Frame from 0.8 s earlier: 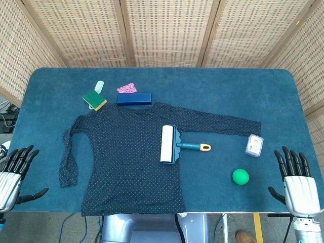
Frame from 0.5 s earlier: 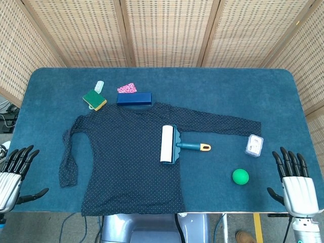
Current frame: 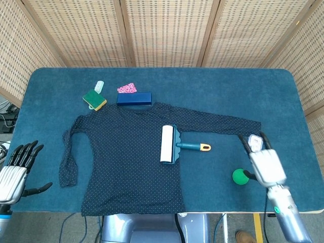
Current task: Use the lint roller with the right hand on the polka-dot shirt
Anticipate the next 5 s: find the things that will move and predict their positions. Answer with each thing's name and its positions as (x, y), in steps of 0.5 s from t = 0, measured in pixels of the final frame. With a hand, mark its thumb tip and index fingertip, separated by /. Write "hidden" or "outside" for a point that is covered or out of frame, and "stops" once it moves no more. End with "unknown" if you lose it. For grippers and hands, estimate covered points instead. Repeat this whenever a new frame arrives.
teal lint roller: (177, 145) (177, 145) (177, 145) (177, 145) (177, 145) (179, 142) (178, 143) (167, 151) (152, 161) (161, 154) (166, 149)
left robot hand: (52, 183)/(44, 145) (52, 179)/(43, 141) stops
right robot hand: (244, 171)/(238, 135) (203, 148)/(194, 121) (194, 148)/(188, 129) (185, 149)/(183, 136) (182, 147)/(182, 141) (184, 144)/(182, 137) (182, 143)/(180, 136) (171, 150)/(168, 144) (157, 159)/(154, 152) (167, 151)/(164, 145) (172, 147)/(169, 141)

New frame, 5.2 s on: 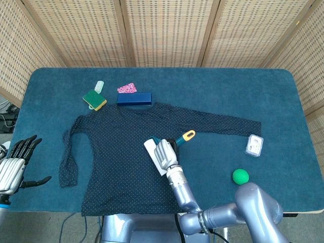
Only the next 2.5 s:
teal lint roller: (164, 151) (149, 162) (155, 159) (184, 144) stops
right robot hand: (170, 149)/(167, 142) (156, 159)/(152, 153) (161, 156)/(158, 151) (190, 142)/(187, 136) (187, 145)/(182, 119) (233, 162)/(227, 129)

